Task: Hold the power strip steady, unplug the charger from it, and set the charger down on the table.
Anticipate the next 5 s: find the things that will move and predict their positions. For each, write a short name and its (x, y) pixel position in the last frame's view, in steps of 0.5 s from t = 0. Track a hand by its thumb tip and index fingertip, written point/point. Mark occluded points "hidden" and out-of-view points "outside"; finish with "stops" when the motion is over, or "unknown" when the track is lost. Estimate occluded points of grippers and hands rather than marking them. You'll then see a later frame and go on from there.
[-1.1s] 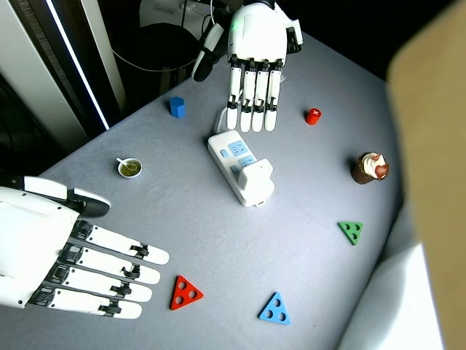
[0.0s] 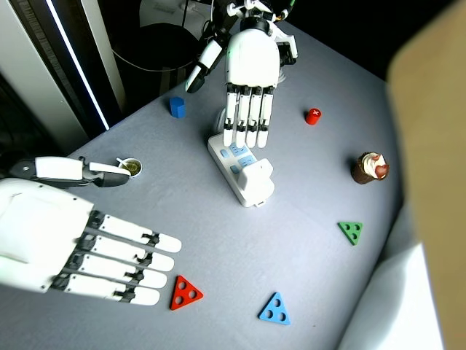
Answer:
left robot hand: (128, 176)/(180, 246) (157, 169)/(218, 202) (177, 166)/(236, 199) (188, 162)/(243, 193) (205, 160)/(265, 190) (220, 158)/(281, 188) (232, 159)/(293, 186) (238, 160)/(298, 181) (241, 163)/(289, 180) (243, 167)/(275, 180) (238, 173)/(271, 186)
right robot hand: (189, 91)/(227, 145) (191, 94)/(226, 145) (183, 100)/(218, 152) stops

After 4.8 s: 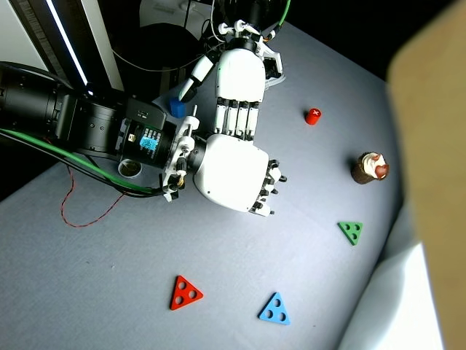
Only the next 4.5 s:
left robot hand: (242, 168)/(274, 181) (232, 179)/(266, 193) (215, 193)/(250, 208) (188, 212)/(223, 227) (162, 230)/(197, 246) (158, 226)/(206, 247) (153, 221)/(218, 248) (147, 207)/(227, 242) (125, 194)/(206, 228) (111, 208)/(180, 247)
right robot hand: (181, 101)/(216, 152) (182, 100)/(216, 151) (182, 100)/(216, 151) (182, 99)/(216, 151) (183, 99)/(216, 151) (183, 99)/(217, 151) (183, 99)/(217, 151) (192, 97)/(232, 149) (190, 86)/(239, 143) (188, 76)/(244, 136)

